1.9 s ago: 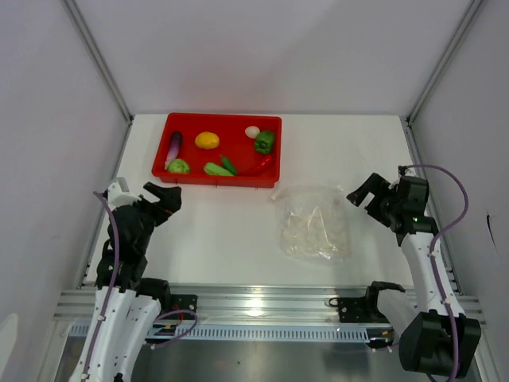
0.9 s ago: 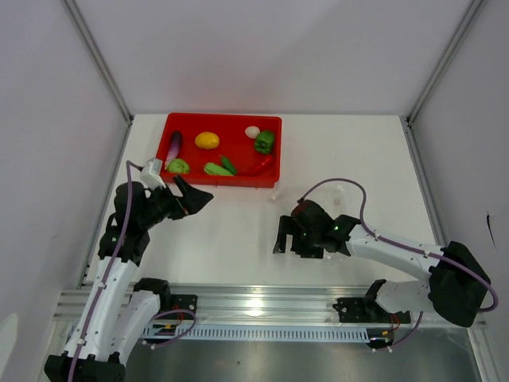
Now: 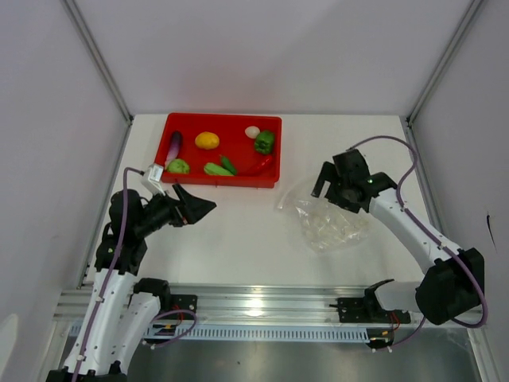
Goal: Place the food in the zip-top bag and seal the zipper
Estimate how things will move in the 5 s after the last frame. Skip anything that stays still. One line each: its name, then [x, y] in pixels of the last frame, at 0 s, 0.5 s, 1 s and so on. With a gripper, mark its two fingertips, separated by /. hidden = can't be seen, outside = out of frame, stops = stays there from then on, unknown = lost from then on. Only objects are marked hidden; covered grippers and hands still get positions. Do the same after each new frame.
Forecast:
clear zip-top bag: [326, 212] [328, 209] [339, 200] [342, 197] [340, 197] [340, 196] [343, 192] [354, 193] [347, 196] [341, 193] [335, 191]
robot's left gripper: [199, 206]/[214, 203] [203, 209]/[216, 206] [203, 210]/[216, 207] [205, 210]/[218, 206] [204, 211]/[217, 208] [205, 212]/[217, 207] [205, 212]/[218, 207] [206, 212]/[218, 207] [220, 192]/[236, 188] [238, 139]/[255, 135] [211, 134]/[235, 128]
robot's right gripper: [316, 194]/[341, 205] [276, 243]/[301, 246] [304, 231]/[329, 239] [323, 209]/[350, 218] [300, 180]/[327, 181] [305, 190]/[329, 187] [312, 193]/[333, 188] [327, 195]/[330, 194] [336, 184]/[336, 184] [331, 182]/[331, 182] [326, 181]/[326, 181]

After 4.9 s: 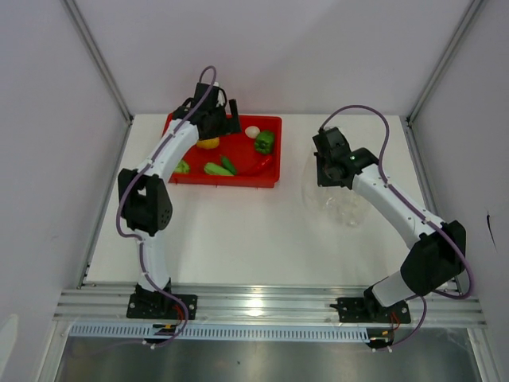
robot's left gripper: [215, 136]/[239, 131] [196, 134]/[218, 125] [202, 154]/[218, 141] [207, 159]/[219, 140] [203, 156]/[212, 136] [206, 146]/[213, 127] [207, 149]/[214, 130] [207, 153]/[213, 133] [203, 153]/[210, 132] [197, 153]/[203, 131] [193, 152]/[198, 132]

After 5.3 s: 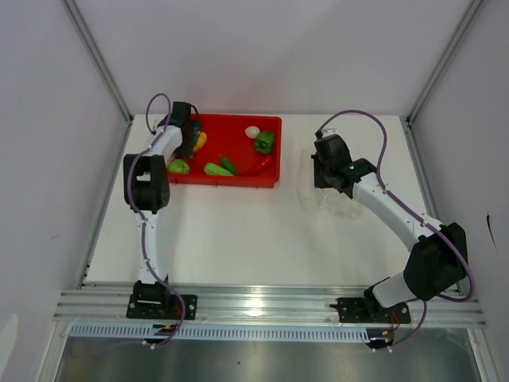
clear zip-top bag: [328, 189] [328, 189] [325, 186] [322, 190] [318, 197] [315, 200] [316, 193] [322, 187] [330, 186] [332, 188] [332, 189]
yellow mango: [197, 142] [214, 144] [266, 173] [286, 184] [295, 189] [304, 193] [318, 194] [331, 191] [344, 187] hidden hidden
robot's left gripper: [194, 153]/[199, 133] [203, 159]/[213, 139] [259, 179]/[273, 167] [288, 185]/[304, 178] [290, 187]/[308, 181] [289, 194]/[310, 190] [264, 171]/[287, 172] [260, 128]/[283, 130] [245, 119]/[265, 130] [256, 129]/[275, 139] [258, 133]/[279, 135]
robot's right gripper: [320, 180]/[320, 180] [321, 183]/[321, 183] [321, 178]/[321, 178] [312, 184]/[312, 184] [314, 184]/[314, 184] [308, 180]/[308, 180] [316, 183]/[316, 183] [328, 181]/[328, 181] [334, 183]/[334, 183] [331, 185]/[331, 185] [330, 188]/[330, 188]

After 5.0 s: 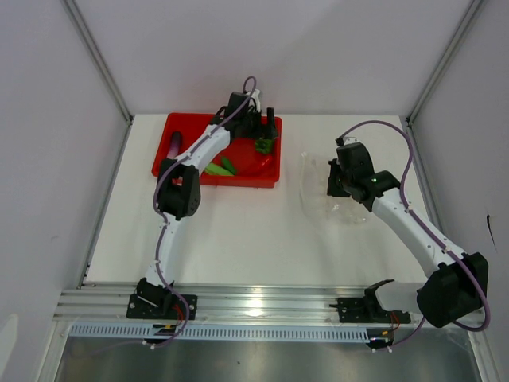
clear zip-top bag: [332, 189] [332, 189] [332, 189] [332, 189] [333, 190] [334, 191] [333, 191] [331, 189] [326, 190] [320, 194] [317, 193]
green bell pepper: [265, 142] [265, 142] [264, 140] [264, 138] [266, 136] [268, 132] [266, 140] [276, 153] [300, 184] [303, 196] [319, 198]
robot's left gripper: [257, 136]/[277, 136] [253, 142]/[271, 131] [254, 157]/[268, 139] [259, 154]/[267, 133] [260, 146]/[267, 125] [263, 140]/[268, 125] [260, 157]/[266, 142] [258, 141]/[269, 134] [294, 193]/[306, 191] [293, 193]/[308, 188] [287, 183]/[306, 183]
robot's right gripper: [330, 188]/[330, 188] [330, 187]/[330, 187] [331, 187]/[331, 187] [330, 187]/[330, 187] [330, 188]/[330, 188] [331, 188]/[331, 188] [331, 188]/[331, 188] [329, 183]/[329, 183] [322, 186]/[322, 186] [316, 187]/[316, 187] [314, 187]/[314, 187]

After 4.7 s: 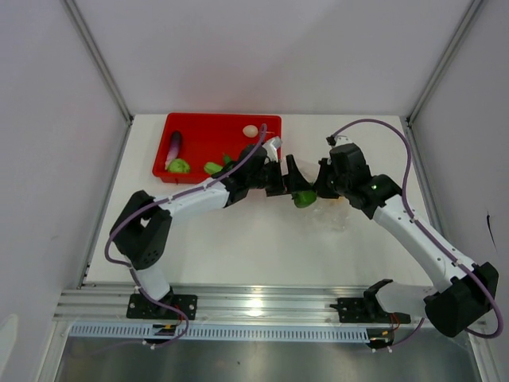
green bell pepper: [305, 196] [332, 200] [333, 200] [333, 199] stops
white egg: [251, 131] [251, 131] [251, 131] [251, 132] [251, 138] [252, 149] [250, 156] [255, 155] stops
red plastic tray: [219, 149] [219, 149] [219, 149] [219, 150] [219, 156] [220, 164] [220, 169] stops
light green gourd: [217, 169] [217, 169] hidden [217, 170] [216, 176] hidden [206, 183] stops
robot's left gripper: [292, 192]/[311, 187] [274, 177]/[294, 174] [241, 174]/[253, 168] [228, 147]/[228, 147] [228, 168]/[228, 168] [227, 189]/[227, 189] [226, 177]/[226, 177] [210, 137]/[235, 133] [237, 137]/[258, 136] [251, 156]/[268, 149] [253, 158]/[267, 145]

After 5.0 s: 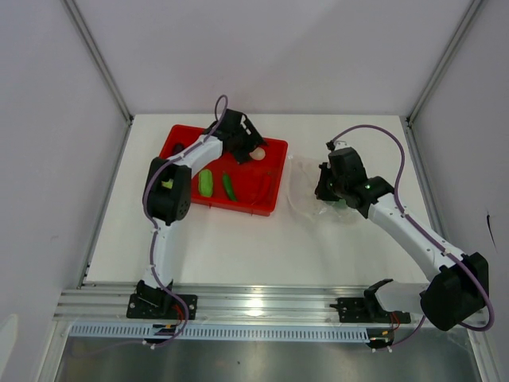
white egg: [257, 154] [256, 154] [252, 154] [254, 154] [255, 156] [256, 156] [257, 155] [257, 159] [261, 170] [291, 176] [307, 192]
robot's left gripper: [253, 159]/[267, 145] [250, 163]/[260, 149] [251, 162]/[259, 148] [249, 161]/[257, 147] [249, 160]/[254, 149] [250, 161]/[258, 148] [253, 160]/[260, 148] [256, 160]/[262, 150] [253, 168]/[260, 159] [289, 177]/[297, 170] [296, 190]/[311, 179]

